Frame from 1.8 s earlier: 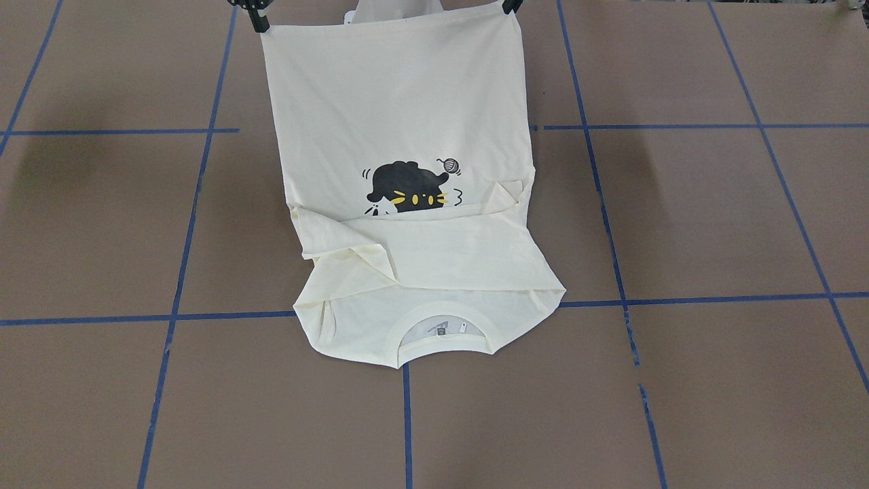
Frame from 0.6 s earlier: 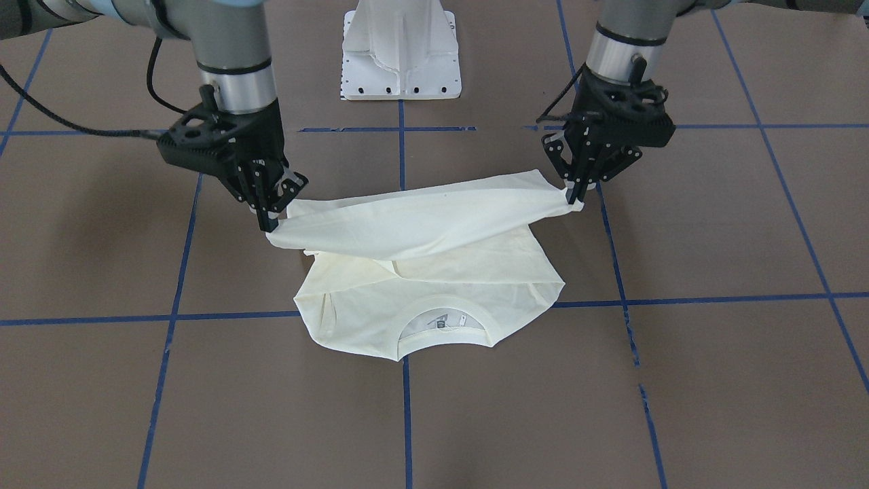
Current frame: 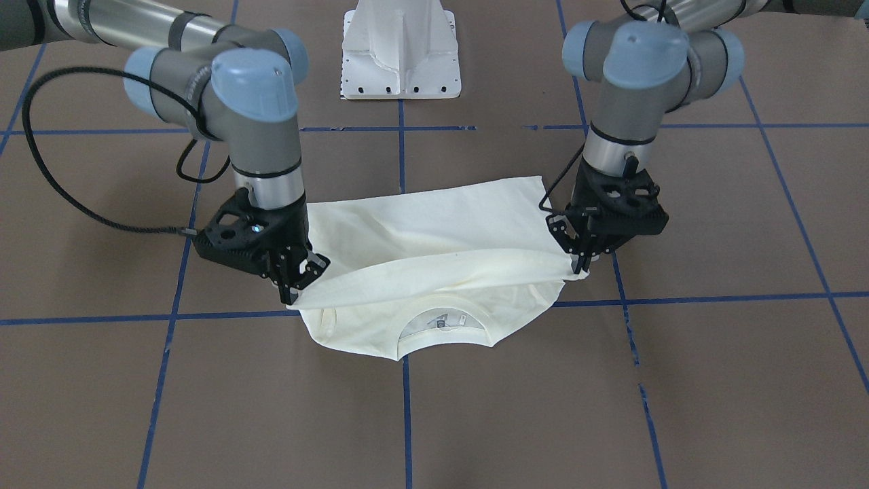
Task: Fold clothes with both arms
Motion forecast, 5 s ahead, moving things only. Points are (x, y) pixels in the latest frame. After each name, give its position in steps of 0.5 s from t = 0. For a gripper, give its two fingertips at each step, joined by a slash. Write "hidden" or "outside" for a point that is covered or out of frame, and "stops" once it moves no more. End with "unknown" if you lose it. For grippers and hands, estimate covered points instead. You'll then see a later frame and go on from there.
robot's left gripper: (581, 295)/(578, 295) (570, 304)/(568, 303) (573, 296)/(548, 293) (584, 252)/(535, 239) (578, 202)/(533, 190) (557, 195)/(528, 188) (547, 193)/(521, 187) (537, 188)/(517, 183) (532, 188)/(513, 183) (527, 190)/(512, 186) (527, 195)/(525, 195)
robot's right gripper: (294, 327)/(293, 326) (297, 335)/(296, 334) (311, 332)/(290, 328) (321, 311)/(264, 308) (319, 307)/(262, 305) stops

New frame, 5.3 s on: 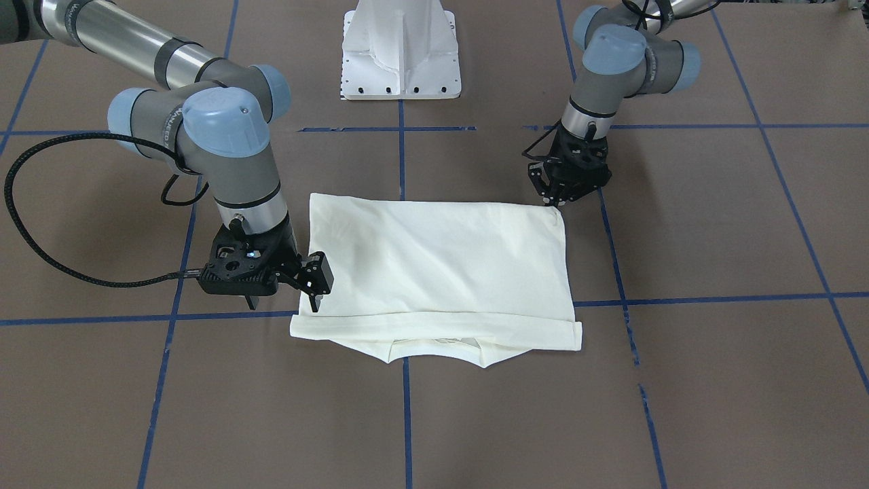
cream T-shirt with cat print: (439, 277) (462, 302) (485, 327) (503, 347) (504, 348) (504, 348) (504, 348) (504, 348) (490, 345) (472, 342) (454, 338)
robot's left gripper: (546, 212)/(545, 211) (603, 269)/(601, 269) (624, 372)/(622, 372) (630, 423)/(619, 421) (623, 378)/(576, 362) (627, 366)/(575, 348) (628, 363)/(577, 346) stops
robot's right gripper: (314, 308)/(257, 306) (314, 308)/(258, 306) (314, 308)/(258, 306) (319, 307)/(263, 304) (374, 323)/(324, 312) (409, 344)/(373, 334) (412, 335)/(383, 328) (409, 331)/(386, 325) (401, 327)/(400, 327) (381, 308)/(380, 308) (333, 259)/(331, 259)

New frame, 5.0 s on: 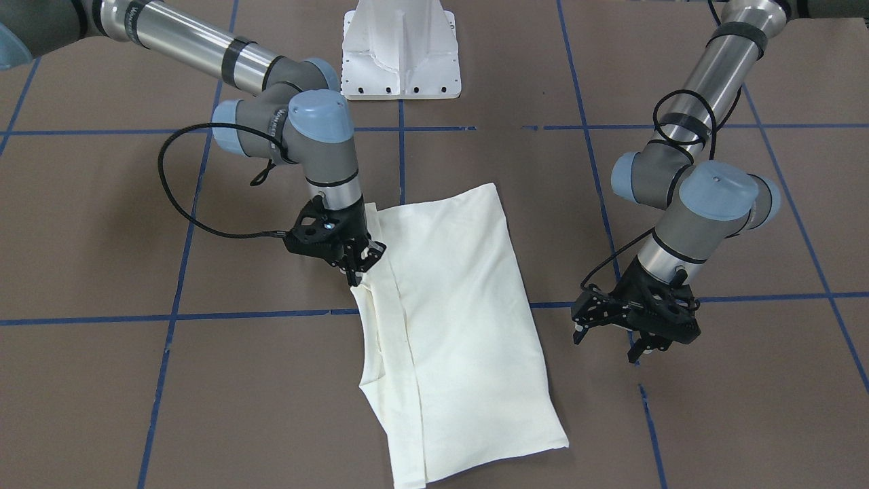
cream T-shirt with cat print: (455, 338) (433, 326) (412, 314) (407, 311) stops
robot's left gripper: (626, 359)/(576, 341) (624, 358)/(574, 340) (628, 336)/(579, 315) (655, 305)/(607, 284) (665, 300)/(618, 279) stops
robot's right gripper: (334, 260)/(332, 260) (332, 242)/(314, 241) (365, 200)/(316, 206) (385, 183)/(336, 190) (375, 178)/(330, 185) (362, 179)/(338, 185) (358, 178)/(341, 183) (355, 181)/(342, 185) (349, 185)/(348, 185) (334, 189)/(333, 189) (316, 180)/(315, 180)

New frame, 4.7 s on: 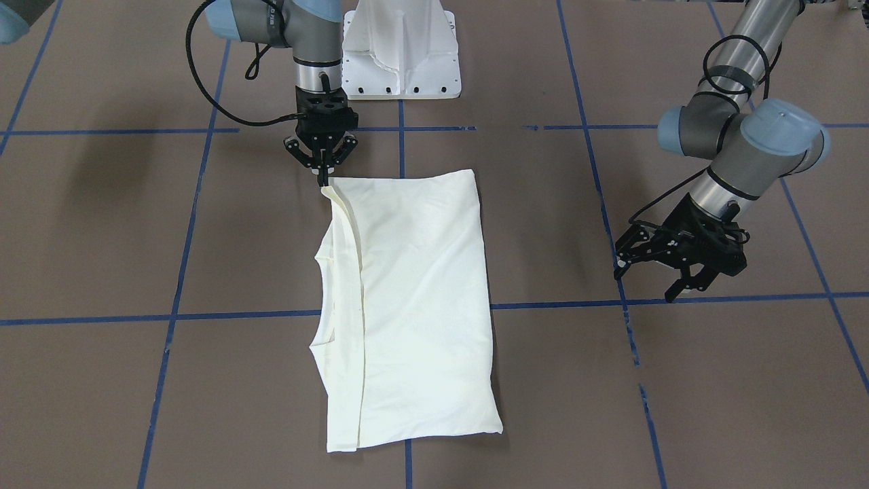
robot's right gripper: (324, 186)/(323, 186) (315, 177)/(314, 177) (326, 176)/(306, 176) (329, 188)/(282, 191) (332, 200)/(286, 204) (329, 201)/(284, 206) (316, 209)/(270, 213) (287, 220)/(240, 223) (283, 233)/(232, 237) (304, 254)/(250, 260) (303, 296)/(249, 300)

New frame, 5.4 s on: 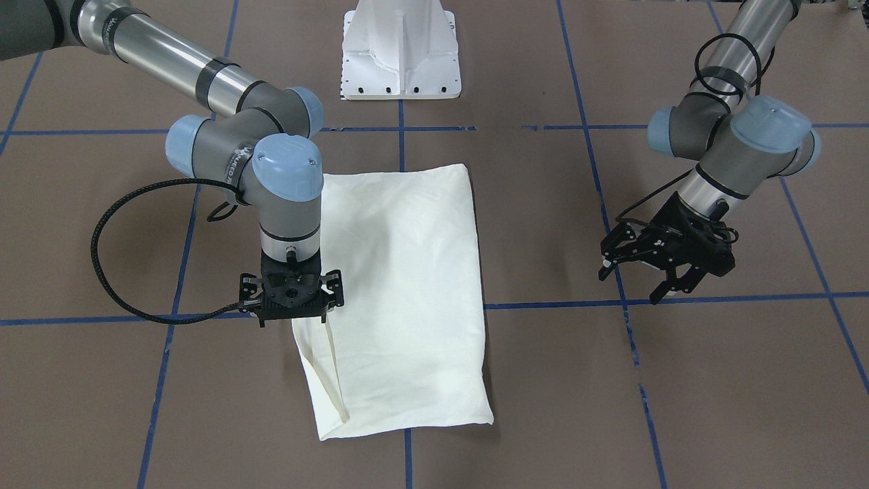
robot's left gripper: (649, 301)/(601, 279) (649, 301)/(601, 279) (648, 302)/(600, 279) (646, 303)/(598, 280) (645, 302)/(597, 279) (644, 289)/(595, 267) (590, 224)/(549, 205) (524, 184)/(491, 177) (470, 176)/(444, 176) (467, 176)/(443, 175) (476, 178)/(451, 176)
robot's right gripper: (320, 319)/(265, 323) (326, 304)/(274, 309) (317, 302)/(266, 310) (281, 313)/(229, 324) (261, 326)/(205, 338) (261, 287)/(208, 296) (248, 226)/(212, 234) (266, 221)/(237, 222) (280, 220)/(250, 218) stops

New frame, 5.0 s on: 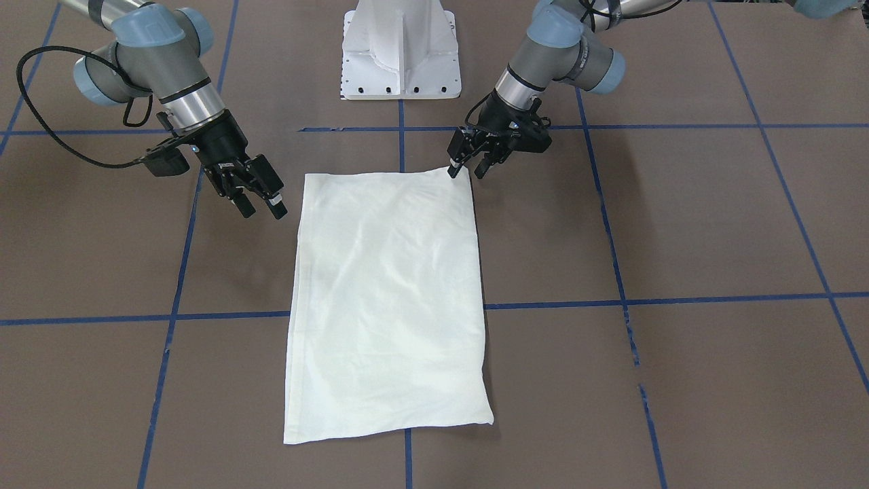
robot's left gripper: (476, 178)/(451, 176) (473, 178)/(449, 176) (468, 179)/(447, 178) (459, 181)/(454, 180) stops
robot's right gripper: (282, 218)/(252, 217) (281, 219)/(251, 218) (280, 220)/(251, 218) (281, 219)/(251, 218) (307, 212)/(280, 207) (345, 202)/(316, 189) (361, 186)/(331, 170) (365, 195)/(336, 178) (361, 205)/(333, 188) (360, 208)/(333, 192) (352, 206)/(346, 202)

